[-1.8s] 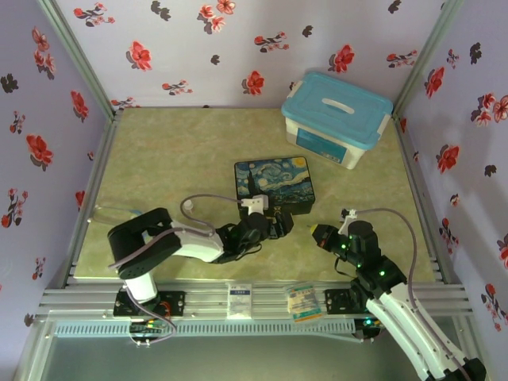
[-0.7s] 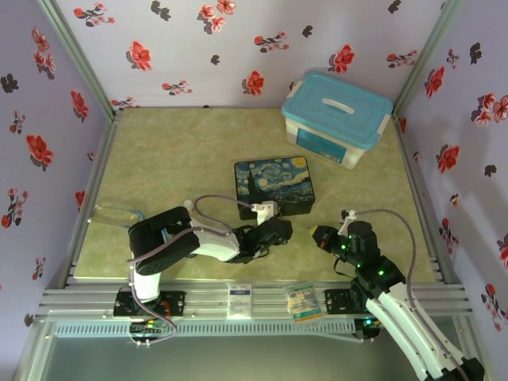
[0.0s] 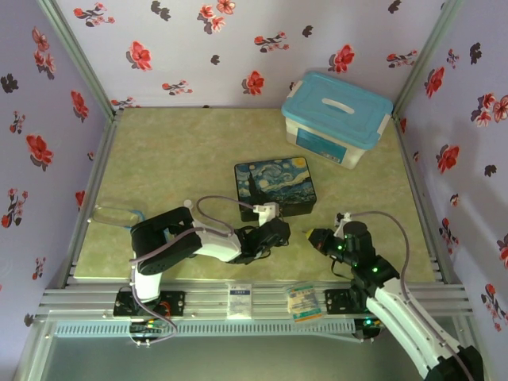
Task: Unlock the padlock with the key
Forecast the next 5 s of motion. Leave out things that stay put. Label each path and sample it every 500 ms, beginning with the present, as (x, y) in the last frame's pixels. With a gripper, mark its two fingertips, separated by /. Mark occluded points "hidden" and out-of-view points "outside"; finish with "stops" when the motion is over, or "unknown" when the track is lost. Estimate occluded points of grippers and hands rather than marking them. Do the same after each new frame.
Starry Night tin box: (275, 188) (275, 188) (269, 178) (269, 177) (269, 176) (269, 176) (269, 175) stops
small brass padlock: (281, 220) (283, 219) (285, 210) (285, 210) (286, 210) (286, 209) (286, 208) (287, 207) (288, 206) stops
small metal key: (306, 233) (302, 234) (306, 222) (304, 221) (303, 219) (302, 218) stops
robot's left gripper: (283, 227)/(287, 227) (286, 226)/(289, 225) (290, 215)/(292, 214) (290, 214)/(291, 212) (290, 213)/(292, 212) (290, 213)/(292, 211) (291, 212)/(292, 211) (292, 211)/(293, 210) stops
robot's right gripper: (309, 233)/(309, 234) (304, 235)/(304, 236) (308, 225)/(308, 225) (306, 228)/(307, 228) (306, 221)/(306, 221) stops

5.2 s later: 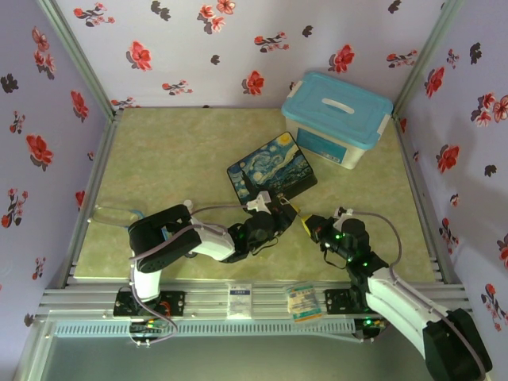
Starry Night tin box: (272, 173) (272, 173) (273, 172) (274, 171) (275, 170) (275, 171) (276, 172) (280, 176) (283, 186) stops
small brass padlock: (290, 204) (290, 204) (291, 203) (292, 202) (293, 202) (293, 203) (292, 203) (291, 207) (289, 217) stops
small metal key: (301, 215) (301, 215) (301, 213) (302, 212) (302, 210) (302, 211) (302, 212) (302, 213) (302, 220) (301, 226) (296, 226)
robot's left gripper: (295, 209)/(296, 208) (295, 209)/(297, 208) (296, 209)/(297, 208) (297, 208)/(298, 206) (300, 206)/(301, 205) (298, 208)/(299, 206) (297, 210)/(298, 208) (298, 214)/(300, 212) (291, 223)/(293, 222) stops
robot's right gripper: (304, 219)/(304, 219) (304, 218)/(304, 218) (304, 217)/(304, 217) (303, 213)/(303, 214) (303, 211)/(304, 212) (301, 212)/(301, 213) (299, 214)/(301, 216) (304, 213)/(306, 217) (304, 217)/(306, 221) (306, 225)/(311, 228) (296, 231)/(302, 231)

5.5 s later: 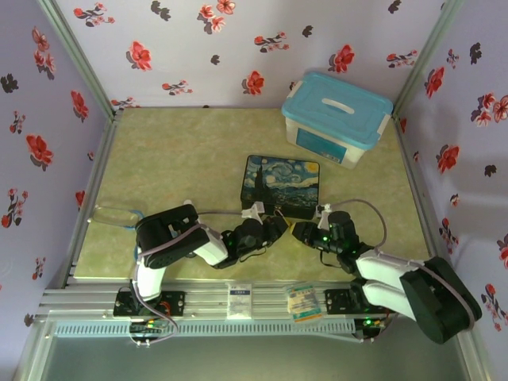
robot's right gripper: (291, 228)/(295, 230) (293, 223)/(293, 224) (291, 219)/(291, 219) (294, 217)/(294, 217) (295, 215)/(299, 220) (297, 223)/(304, 223) (289, 231)/(299, 228) (286, 230)/(295, 226) (287, 233)/(293, 229) (289, 230)/(290, 229) (286, 235)/(287, 235)

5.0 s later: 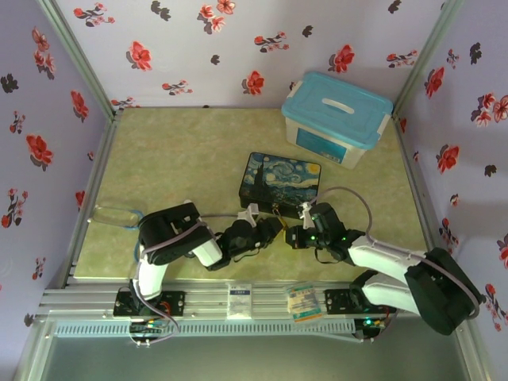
Starry Night tin box: (280, 186) (282, 183) (283, 181) (275, 180) (269, 182) (263, 183) (263, 183) (264, 183) stops
small brass padlock: (280, 218) (283, 216) (286, 214) (275, 213) (269, 214) hidden hidden (261, 214) hidden hidden hidden
robot's left gripper: (283, 226)/(285, 223) (280, 223)/(282, 221) (285, 221)/(286, 221) (274, 220)/(275, 219) (262, 222)/(264, 222) (252, 225)/(259, 226) (251, 227)/(257, 228) (244, 224)/(260, 227) (253, 223)/(265, 225) (256, 227)/(263, 228) (268, 227)/(271, 227)
robot's right gripper: (286, 235)/(287, 235) (285, 233)/(286, 233) (286, 233)/(288, 233) (289, 221)/(301, 224) (298, 200)/(312, 203) (297, 198)/(312, 201) (298, 203)/(312, 207) (300, 206)/(314, 210) (301, 207)/(315, 210) (302, 212)/(315, 215) (303, 215)/(317, 218)

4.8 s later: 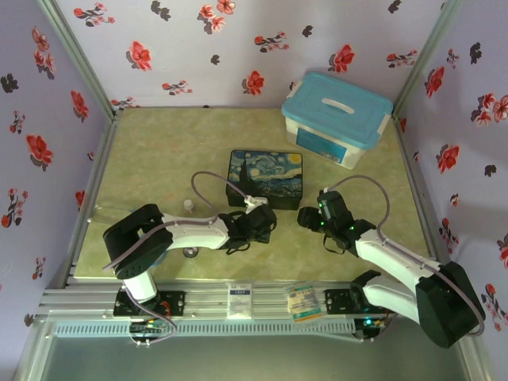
robot's left gripper: (261, 226)/(266, 227) (271, 231)/(278, 231) (256, 229)/(271, 229) (238, 208)/(254, 206) (230, 208)/(247, 207) (228, 209)/(245, 209) (237, 174)/(255, 178) (248, 177)/(262, 183) (221, 175)/(248, 176) (232, 178)/(245, 176) (237, 175)/(245, 174)
robot's right gripper: (303, 214)/(317, 217) (302, 215)/(316, 218) (295, 216)/(309, 219) (274, 220)/(289, 220) (264, 222)/(279, 221) (269, 222)/(278, 222) (270, 221)/(277, 222) (269, 217)/(275, 220) stops

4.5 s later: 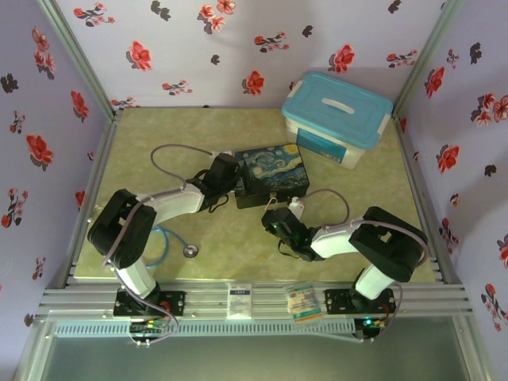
Starry Night tin box: (271, 176) (273, 175) (274, 174) (275, 171) (276, 170) (277, 167) (277, 167) (277, 167) (276, 167) (267, 173) (261, 192)
small brass padlock: (268, 207) (269, 206) (271, 204) (274, 201) (279, 198) (288, 195) (279, 198) (279, 198) (279, 198) (267, 204) (258, 224)
small metal key: hidden hidden hidden (265, 213) hidden hidden (271, 206) (271, 206) (271, 206) (257, 211) (250, 229)
robot's left gripper: (232, 179)/(245, 176) (237, 175)/(245, 174) (237, 174)/(245, 173) (238, 174)/(244, 174) (239, 174)/(244, 174) (240, 174)/(245, 174) (236, 176)/(241, 176) (221, 197)/(234, 197) (234, 174)/(256, 170) (236, 173)/(249, 169) (224, 201)/(239, 198)
robot's right gripper: (267, 215)/(272, 218) (267, 214)/(272, 217) (264, 207)/(267, 211) (270, 204)/(272, 209) (275, 199)/(276, 204) (289, 198)/(291, 202) (309, 192)/(310, 195) (304, 186)/(318, 192) (304, 160)/(325, 166) (289, 173)/(308, 176) (283, 201)/(304, 203)

